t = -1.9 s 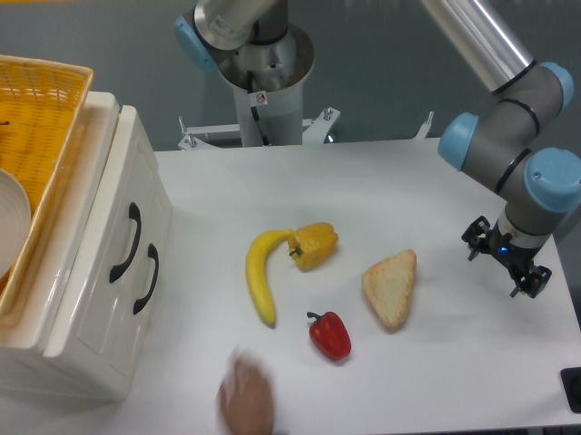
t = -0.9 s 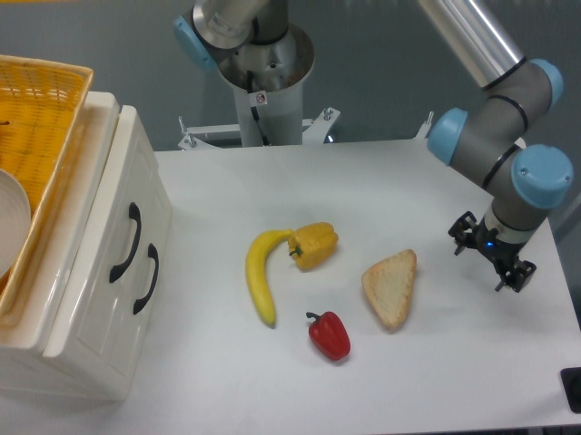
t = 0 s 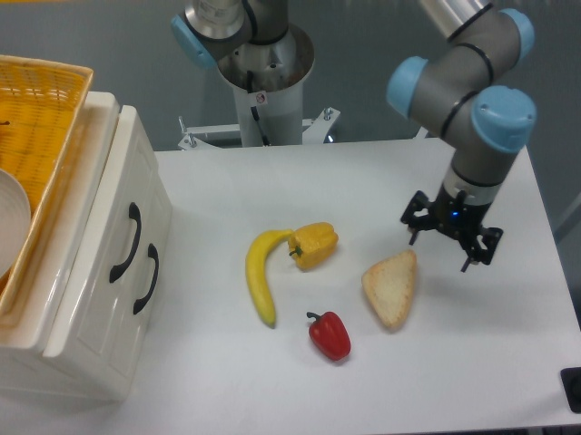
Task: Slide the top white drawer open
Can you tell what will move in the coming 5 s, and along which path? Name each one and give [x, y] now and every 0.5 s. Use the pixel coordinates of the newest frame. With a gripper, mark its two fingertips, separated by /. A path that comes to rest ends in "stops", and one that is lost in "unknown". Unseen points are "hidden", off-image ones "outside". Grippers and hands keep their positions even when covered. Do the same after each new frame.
gripper: [465, 265]/[417, 240] [419, 267]/[367, 248] [375, 256]/[321, 240] [336, 264]/[282, 249] [311, 265]/[257, 254] [264, 258]/[209, 247] [217, 250]/[162, 237] [210, 254]/[155, 240] [200, 254]/[145, 239] [191, 253]/[136, 237] [189, 253]/[134, 237]

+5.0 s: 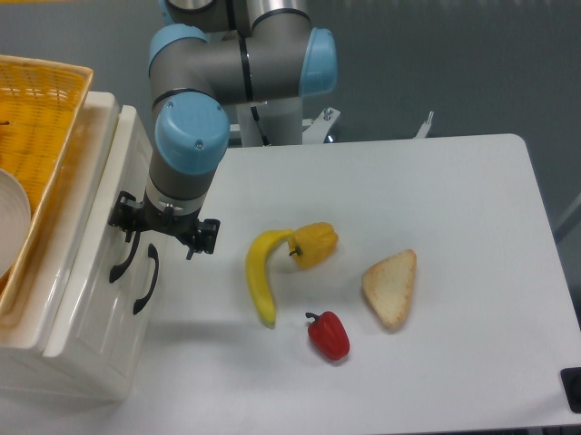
white drawer with black handle: [53, 242] [53, 242] [53, 242] [53, 242] [55, 242] [57, 242] [62, 242] [67, 243] [81, 244] [95, 244] [108, 245]
gripper: [189, 253]/[134, 237] [186, 254]/[131, 238] [186, 256]/[132, 240] [186, 257]/[132, 241] [193, 257]/[140, 241] [193, 257]/[140, 241] [198, 258]/[145, 242] [206, 259]/[152, 243] [220, 261]/[167, 245] [233, 263]/[180, 246] [249, 263]/[196, 247]

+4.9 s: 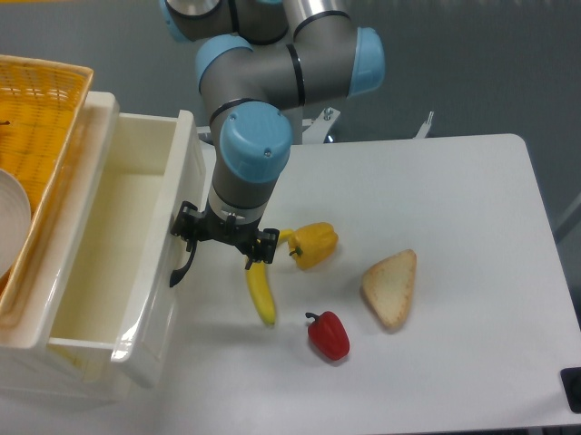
white drawer with black handle: [105, 245] [119, 245] [133, 246] [141, 245] [147, 245] [151, 245] [151, 245] [148, 246] stops
gripper: [246, 263]/[193, 246] [261, 263]/[208, 247] [275, 263]/[222, 247] [284, 262]/[231, 247] [290, 257]/[237, 242] [295, 258]/[242, 244] [300, 259]/[247, 244] [288, 261]/[236, 246] [290, 263]/[237, 249] [300, 263]/[247, 249] [345, 262]/[292, 244]

